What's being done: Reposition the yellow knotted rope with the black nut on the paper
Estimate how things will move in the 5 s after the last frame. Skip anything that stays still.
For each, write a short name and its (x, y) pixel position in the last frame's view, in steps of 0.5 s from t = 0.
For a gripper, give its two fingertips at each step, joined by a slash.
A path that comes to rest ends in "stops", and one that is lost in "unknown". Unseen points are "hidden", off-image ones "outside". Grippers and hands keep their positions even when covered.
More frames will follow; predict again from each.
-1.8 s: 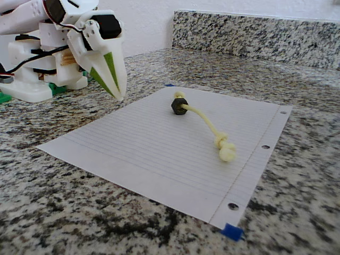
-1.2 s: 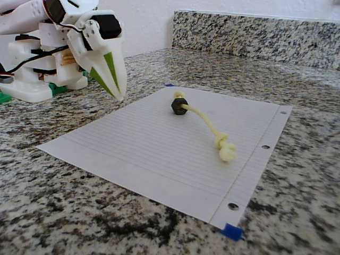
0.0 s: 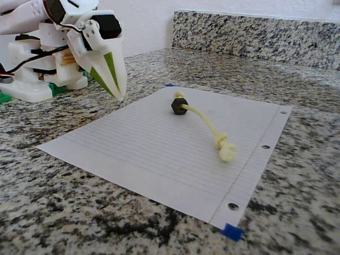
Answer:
yellow knotted rope with black nut: (205, 126) (205, 126) (205, 126) (205, 126) (205, 126) (205, 126) (205, 126) (203, 126) (202, 126) (200, 126) (205, 111)
white gripper with green strips: (119, 100)/(123, 99) (122, 98)/(126, 96) (125, 95)/(129, 93) (138, 73)/(143, 71) (152, 56)/(159, 54) (160, 71)/(170, 69) (168, 86)/(182, 85) (171, 95)/(185, 93) (171, 98)/(182, 97) (171, 101)/(180, 100) (193, 63)/(204, 60)

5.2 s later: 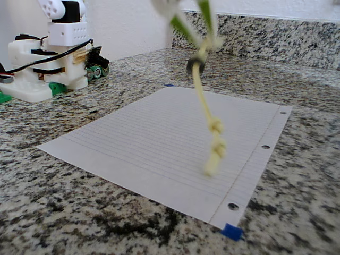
yellow knotted rope with black nut: (207, 105) (130, 74) (120, 80) (152, 104) (165, 99) (170, 105) (173, 114) (174, 115) stops
white gripper with green strips: (202, 48)/(214, 44) outside outside (172, 55)/(181, 46) (187, 52)/(194, 40) (173, 63)/(186, 51) (151, 77)/(173, 66) (142, 102)/(167, 100) (139, 125)/(166, 132) (148, 130)/(171, 135) (150, 133)/(170, 138)

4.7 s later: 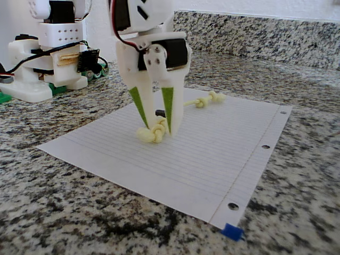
yellow knotted rope with black nut: (175, 116) (175, 116) (172, 111) (168, 101) (129, 90) (91, 78) (63, 69) (78, 72) (102, 84) (126, 96) (144, 106)
white gripper with green strips: (151, 132)/(173, 136) (148, 133)/(167, 139) (145, 119)/(164, 124) (141, 95)/(161, 98) outside outside outside (102, 16)/(117, 11) (128, 35)/(139, 30) (155, 53)/(161, 49) (176, 68)/(178, 64)

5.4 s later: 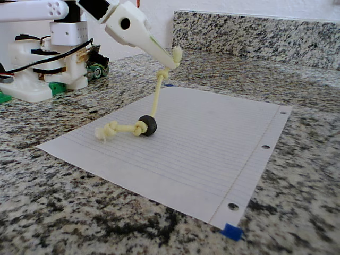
yellow knotted rope with black nut: (144, 105) (145, 108) (146, 111) (147, 114) stops
white gripper with green strips: (175, 68)/(178, 64) (176, 60)/(186, 52) (176, 52)/(193, 40) (169, 53)/(188, 39) (130, 87)/(140, 82) (105, 110)/(109, 109) (100, 113)/(104, 112) (96, 116)/(100, 116) (102, 112)/(106, 112) (110, 107)/(114, 106) (116, 103)/(120, 102)

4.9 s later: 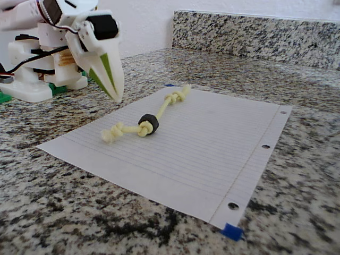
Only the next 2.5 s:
white gripper with green strips: (117, 103)/(121, 101) (113, 104)/(117, 103) (110, 105)/(114, 103) (112, 104)/(116, 103) (113, 103)/(117, 102) (115, 103)/(119, 102)

